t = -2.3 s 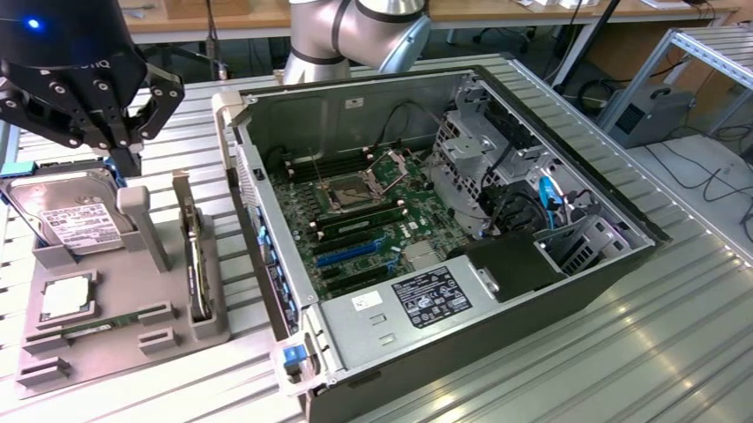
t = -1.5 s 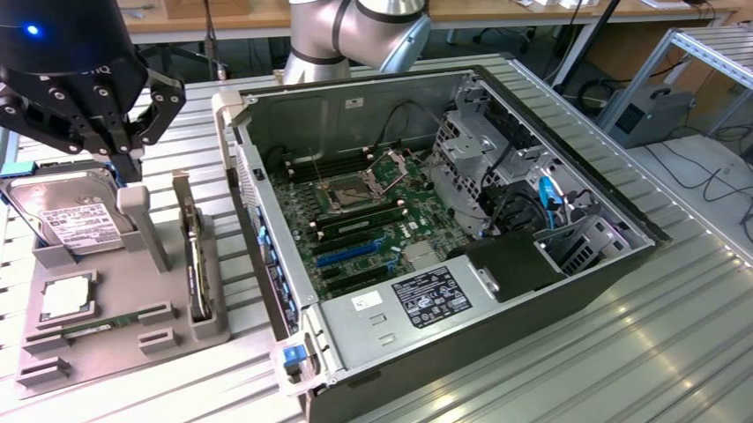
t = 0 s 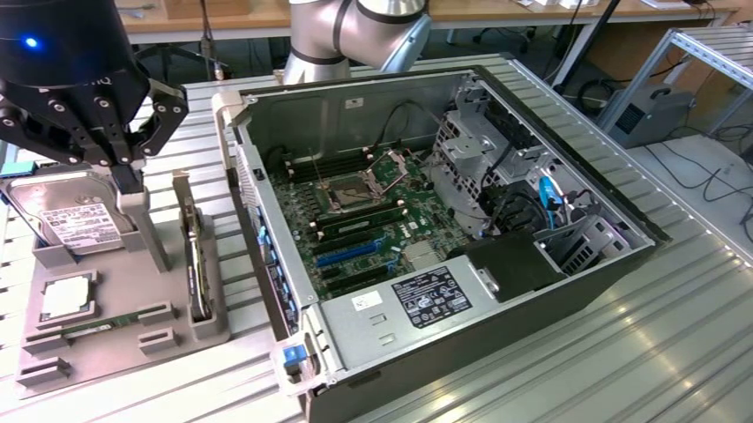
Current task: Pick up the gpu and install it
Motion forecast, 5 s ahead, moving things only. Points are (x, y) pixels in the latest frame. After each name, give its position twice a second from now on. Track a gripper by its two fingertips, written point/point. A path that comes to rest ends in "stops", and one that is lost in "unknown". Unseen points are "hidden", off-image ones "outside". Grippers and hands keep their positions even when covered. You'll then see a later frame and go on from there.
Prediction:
gripper: (136, 185)/(135, 185) (136, 191)/(135, 191) (137, 197)/(136, 197) (137, 201)/(136, 201) (137, 202)/(137, 202) (137, 202)/(137, 202) (142, 201)/(132, 203) (157, 198)/(116, 205) stops

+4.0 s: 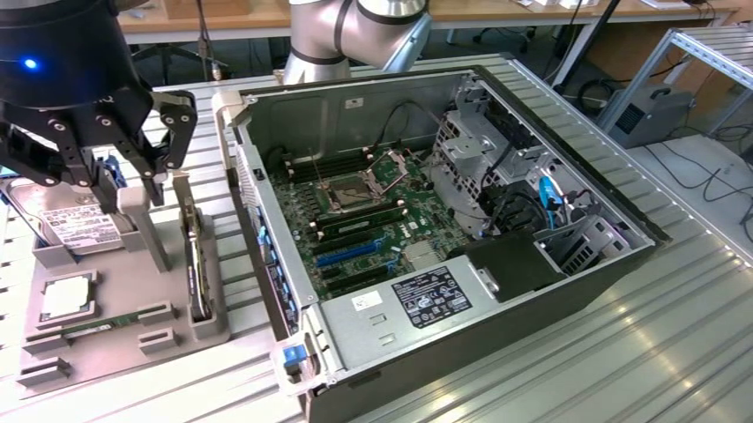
gripper: (157, 198)/(116, 205) (158, 200)/(117, 207) (159, 202)/(119, 209) (160, 204)/(120, 211) (161, 206)/(121, 213) (164, 213)/(125, 220) (167, 221)/(129, 228) (169, 225)/(131, 232) stops

